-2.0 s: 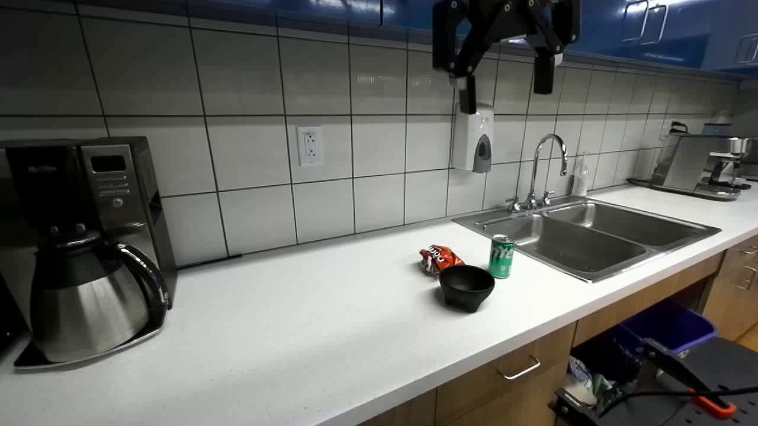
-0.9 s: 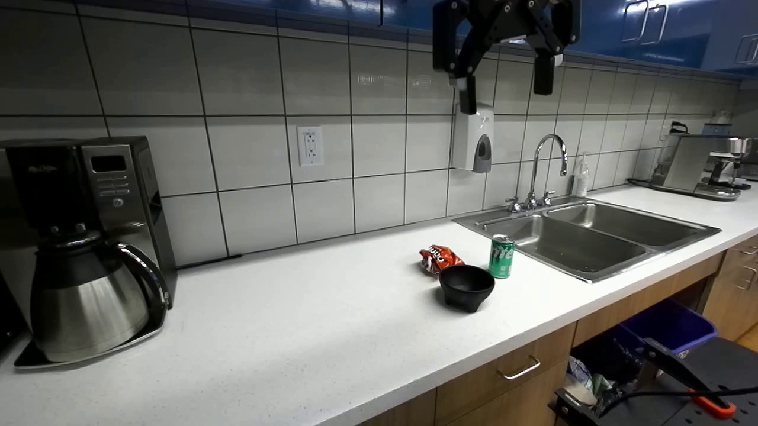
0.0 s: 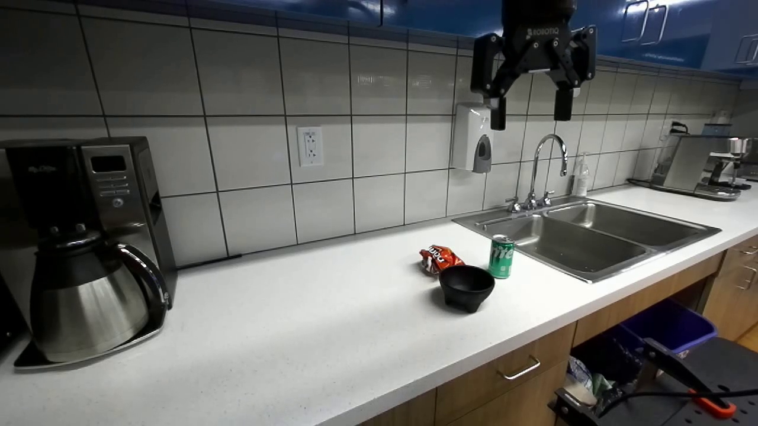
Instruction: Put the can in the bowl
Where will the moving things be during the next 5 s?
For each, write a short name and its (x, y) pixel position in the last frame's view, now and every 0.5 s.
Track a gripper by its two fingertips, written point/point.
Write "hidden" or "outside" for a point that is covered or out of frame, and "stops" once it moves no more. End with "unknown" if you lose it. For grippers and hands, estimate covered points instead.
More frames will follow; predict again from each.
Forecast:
gripper: (557, 119)/(500, 128) (567, 128)/(522, 134) (573, 142)/(537, 146) (571, 160)/(538, 164) (565, 179)/(532, 185) (558, 196)/(526, 203) (552, 209)/(520, 215) (542, 223)/(512, 228) (532, 231)/(504, 236) (527, 236)/(499, 242) (525, 242)/(497, 248)

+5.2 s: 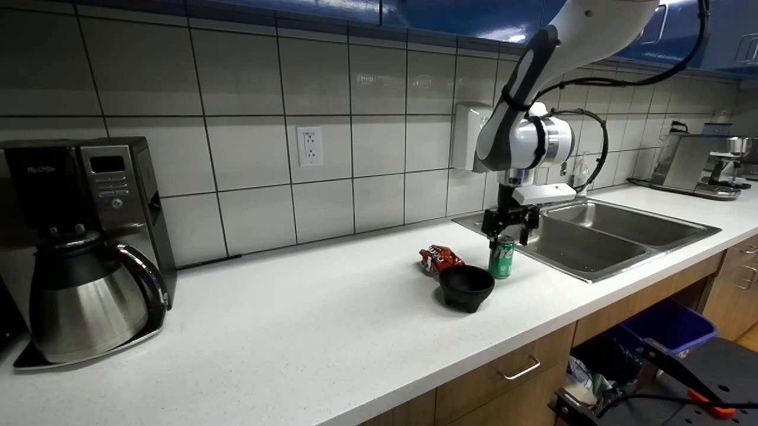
green soda can: (501, 257) (502, 257) (502, 257) (502, 255) (506, 253) (507, 245) (507, 237) (506, 233) (503, 232) (499, 233) (494, 235)
gripper: (522, 245)/(495, 250) (517, 249)/(491, 255) (510, 253)/(492, 257) (509, 252)/(492, 256) (514, 251)/(496, 254) (515, 244)/(498, 248) (514, 236)/(497, 239) (513, 231)/(495, 234) (511, 230)/(493, 233) (507, 230)/(489, 234) (501, 231)/(483, 234)

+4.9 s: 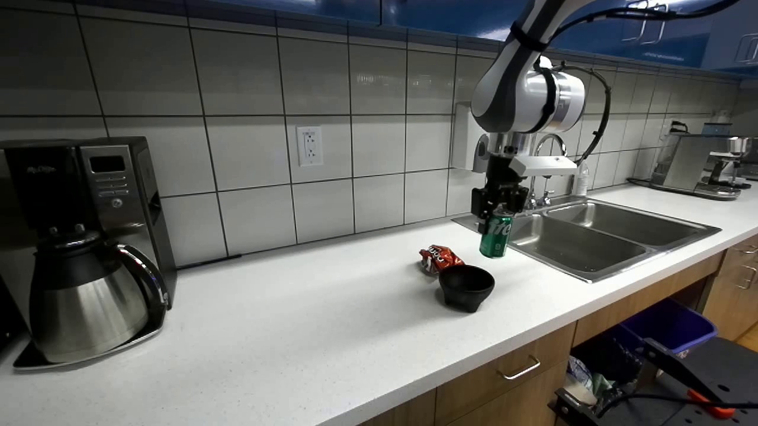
green soda can: (495, 234) (487, 242) (480, 250) (476, 257) (481, 265) (481, 271) (474, 278) stops
gripper: (502, 231)/(484, 234) (494, 235)/(476, 240) (485, 243)/(467, 249) (481, 251)/(464, 257) (484, 260)/(468, 267) (486, 266)/(470, 274) (487, 255)/(462, 267) (484, 243)/(459, 254) (491, 230)/(466, 240) (508, 219)/(483, 228) (532, 210)/(507, 218)

